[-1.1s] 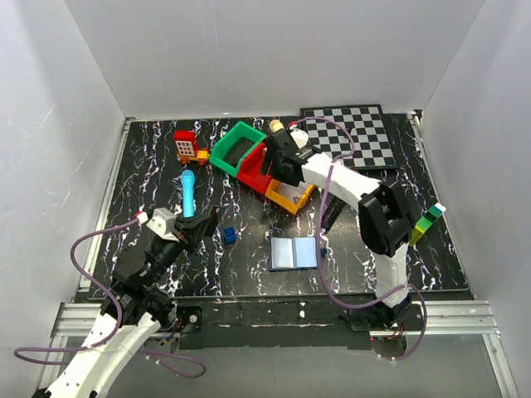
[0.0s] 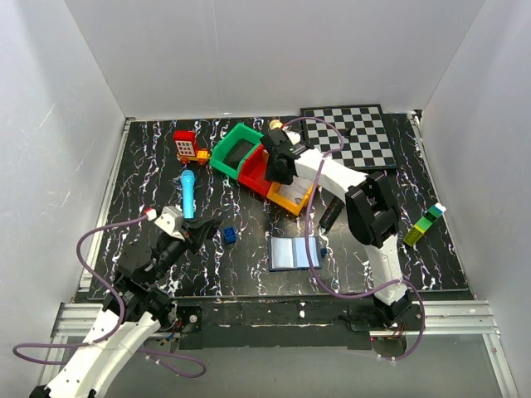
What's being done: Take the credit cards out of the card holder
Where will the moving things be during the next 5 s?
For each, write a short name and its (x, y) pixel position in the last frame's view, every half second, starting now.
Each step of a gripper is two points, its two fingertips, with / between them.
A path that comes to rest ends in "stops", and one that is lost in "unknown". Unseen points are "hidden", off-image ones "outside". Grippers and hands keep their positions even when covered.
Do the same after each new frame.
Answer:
green bin: (237, 150) (237, 170) (238, 186) (238, 191) stops
red bin: (264, 170) (271, 180) (276, 189) stops
yellow bin: (294, 188) (307, 190) (314, 191) stops
black credit card: (216, 224) (222, 226) (228, 222) (233, 221) (240, 207) (241, 200) stops
robot's left gripper: (214, 217)/(214, 217) (221, 220)/(221, 220) (229, 218)/(229, 218) (235, 220)/(235, 220) (241, 209)/(241, 209) (244, 200)/(244, 200) (243, 197)/(243, 197) (244, 194)/(244, 194) (245, 200)/(245, 200) stops
robot's right gripper: (271, 179)/(281, 181) (283, 191)/(292, 191) (290, 198)/(299, 197) (291, 200)/(300, 199) (288, 188)/(307, 186) (308, 227)/(322, 225) (314, 242)/(327, 238) stops

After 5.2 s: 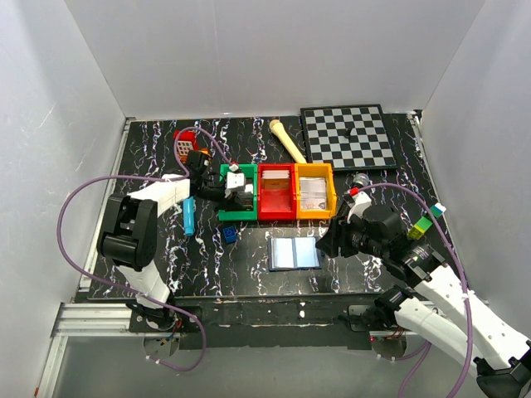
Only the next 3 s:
robot's left gripper: (245, 207)/(245, 207) (248, 207)/(248, 207) (246, 201)/(246, 201) (247, 197)/(247, 197) (246, 195)/(246, 197) (244, 196)/(245, 198) (230, 157)/(243, 180)

